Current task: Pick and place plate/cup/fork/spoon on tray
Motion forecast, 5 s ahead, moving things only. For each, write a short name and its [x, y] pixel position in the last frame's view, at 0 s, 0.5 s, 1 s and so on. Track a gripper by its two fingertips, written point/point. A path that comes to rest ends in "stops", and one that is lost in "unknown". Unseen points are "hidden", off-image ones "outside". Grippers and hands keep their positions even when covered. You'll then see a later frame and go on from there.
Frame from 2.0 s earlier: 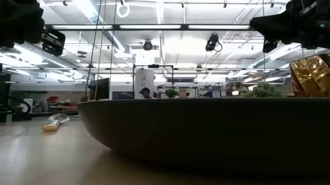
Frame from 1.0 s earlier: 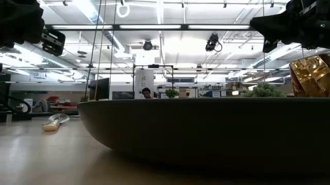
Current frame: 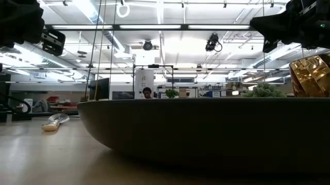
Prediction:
robot's right gripper: [251, 22]/[250, 24] [258, 1]/[256, 3] [247, 16]/[247, 16] [259, 41]/[259, 41] [283, 43]/[279, 46] [299, 50]/[291, 53] [301, 57]/[289, 61] [305, 60]/[290, 65] [299, 64]/[288, 67] [303, 72]/[292, 75] [303, 79]/[295, 81]

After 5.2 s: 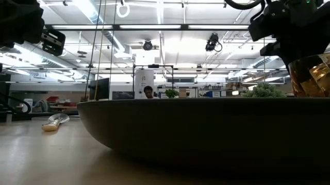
gold faceted cup: [319, 96] [311, 86] [293, 84] [261, 92] [229, 100] [232, 103] stops
robot's left gripper: [41, 13]/[38, 11] [41, 13]/[38, 11] [41, 13]/[38, 11] [41, 13]/[38, 11] [41, 13]/[38, 11] [41, 13]/[38, 11] [41, 13]/[38, 11] [41, 13]/[38, 11] [41, 11]/[38, 10] outside outside
robot's right gripper: [302, 79]/[295, 81] [299, 79]/[299, 79] [265, 54]/[265, 55] [241, 76]/[241, 76] [229, 93]/[229, 93] [234, 96]/[234, 96] [230, 95]/[231, 96] [229, 89]/[230, 90] [210, 71]/[211, 73] [199, 67]/[200, 73] [211, 71]/[216, 80]

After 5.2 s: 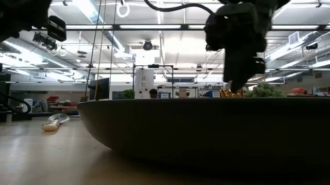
dark gray plate: [222, 133] [222, 133] [222, 133] [223, 133] [223, 132] [220, 129] [239, 123] [233, 93] [230, 94] [231, 103] [232, 107]
robot's left gripper: outside [77, 19]/[76, 19] [72, 54]/[65, 46] [63, 66]/[52, 51] [62, 58]/[49, 42] [61, 72]/[49, 58] [62, 69]/[50, 54] [62, 70]/[50, 54] [67, 70]/[57, 56] stops
robot's right gripper: [226, 79]/[233, 89] [272, 100]/[278, 108] [280, 107]/[287, 115] [279, 106]/[284, 112] [282, 125]/[288, 130] [280, 126]/[282, 128] [275, 104]/[275, 105] [257, 74]/[257, 74] [260, 88]/[261, 88] [261, 97]/[263, 97] [265, 99]/[271, 100]

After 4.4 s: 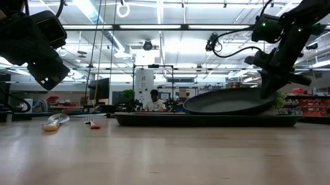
dark gray plate: [230, 102] [232, 106] [234, 111] [235, 114] stops
fork with reddish handle: [92, 123] [92, 123] [92, 123] [92, 123] [92, 123] [92, 123] [92, 123] [92, 123] [88, 124] [86, 116] [116, 106]
robot's left gripper: [67, 71]/[57, 56] [67, 70]/[57, 56] [80, 77]/[74, 66] [86, 92]/[89, 84] [89, 92]/[95, 89] [93, 102]/[101, 103] [87, 113]/[97, 114] [85, 125]/[95, 125] [83, 127]/[87, 127] [81, 123]/[81, 123] [114, 95]/[115, 95]
robot's right gripper: [261, 96]/[262, 97] [266, 100]/[272, 102] [247, 80]/[251, 82] [225, 56]/[228, 57] [221, 48]/[222, 50] [226, 40]/[225, 42] [228, 37]/[226, 39] [228, 31]/[225, 33] stops

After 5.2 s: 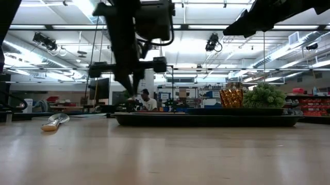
fork with reddish handle: [133, 101] [166, 115] [168, 117] stops
spoon with wooden handle: [56, 122] [56, 122] [56, 122] [56, 122] [56, 122] [57, 123] [59, 123] [61, 123] [85, 102] [121, 90] [145, 99]
robot's left gripper: [136, 96]/[136, 96] [171, 115]/[172, 115] [168, 117]/[173, 116] [150, 92]/[156, 91] [80, 85]/[87, 85] [53, 100]/[72, 102] [46, 124]/[64, 125] [53, 127]/[60, 128] [68, 108]/[74, 108] [118, 88]/[123, 88] [146, 101]/[150, 100]

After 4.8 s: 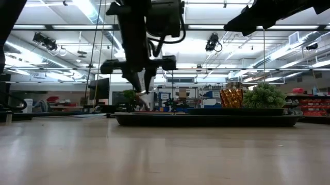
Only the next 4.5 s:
spoon with wooden handle: [145, 92] [144, 107] [144, 117] hidden [146, 117] hidden [150, 117] stops
robot's left gripper: [142, 94]/[147, 93] [142, 118]/[146, 118] [139, 120]/[148, 121] [153, 116]/[165, 115] [148, 118]/[159, 118] [142, 120]/[152, 121] [163, 112]/[174, 110] [171, 106]/[179, 105] [168, 115]/[177, 114] [167, 122]/[173, 121]
robot's right gripper: [229, 26]/[226, 29] [230, 24]/[227, 27] [230, 23]/[227, 26] [230, 22]/[226, 26] [229, 21]/[226, 24] [230, 20]/[226, 24] [230, 19]/[226, 23] [230, 17]/[226, 21] stops

